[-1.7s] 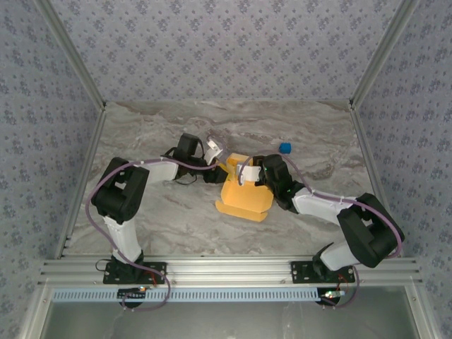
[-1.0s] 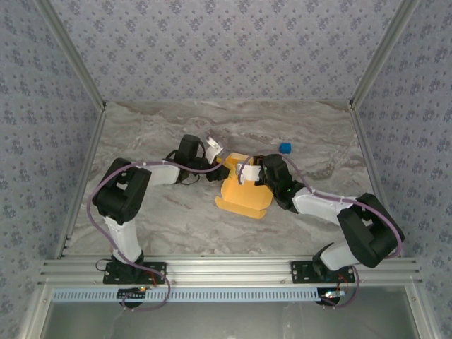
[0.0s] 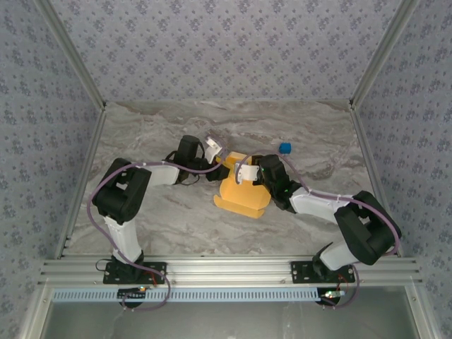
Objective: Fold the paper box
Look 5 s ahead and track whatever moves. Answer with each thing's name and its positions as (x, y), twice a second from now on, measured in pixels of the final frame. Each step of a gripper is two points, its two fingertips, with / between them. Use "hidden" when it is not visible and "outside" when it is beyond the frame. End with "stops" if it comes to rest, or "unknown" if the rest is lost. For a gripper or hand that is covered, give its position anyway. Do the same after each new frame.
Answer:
robot's left gripper: (227, 166)/(232, 171) (226, 162)/(232, 167) (226, 163)/(232, 169) (229, 163)/(234, 169) (227, 162)/(232, 168) (228, 163)/(232, 168) (231, 160)/(236, 165) (231, 156)/(236, 160) stops

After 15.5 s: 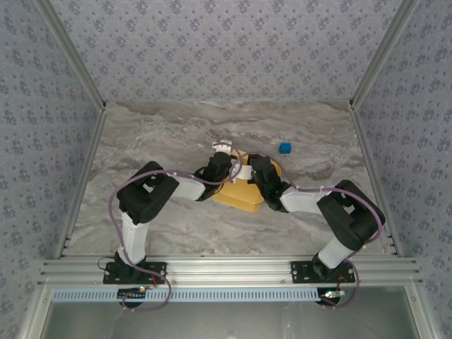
yellow paper box: (244, 179) (243, 180) (241, 180) (241, 180) (242, 180) (237, 177) (231, 174) (229, 177) (228, 177) stops
robot's left gripper: (230, 155)/(231, 155) (223, 157)/(231, 158) (221, 160)/(230, 162) (225, 158)/(231, 160) (229, 159)/(230, 159) (225, 157)/(225, 157) (216, 155)/(217, 155) (212, 159)/(213, 159) (211, 159)/(212, 159) (210, 159)/(211, 159) (207, 158)/(208, 158)
robot's right gripper: (250, 157)/(250, 156) (250, 158)/(250, 157) (250, 158)/(250, 158) (250, 158)/(250, 158) (250, 158)/(250, 157) (249, 164)/(252, 154) (248, 165)/(258, 152) (248, 155)/(262, 148) (241, 156)/(255, 154) (235, 156)/(248, 156) (234, 153)/(245, 155)

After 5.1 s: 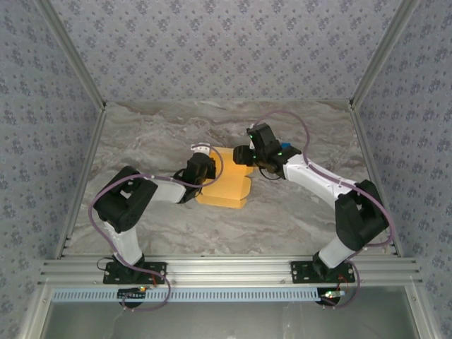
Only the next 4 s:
robot's right gripper: (237, 154)/(249, 155) (233, 167)/(247, 163) (237, 176)/(252, 174) (241, 171)/(256, 171) (234, 166)/(245, 165) (231, 169)/(241, 167) (242, 167)/(255, 161) (267, 159)/(276, 156) (253, 159)/(259, 156)

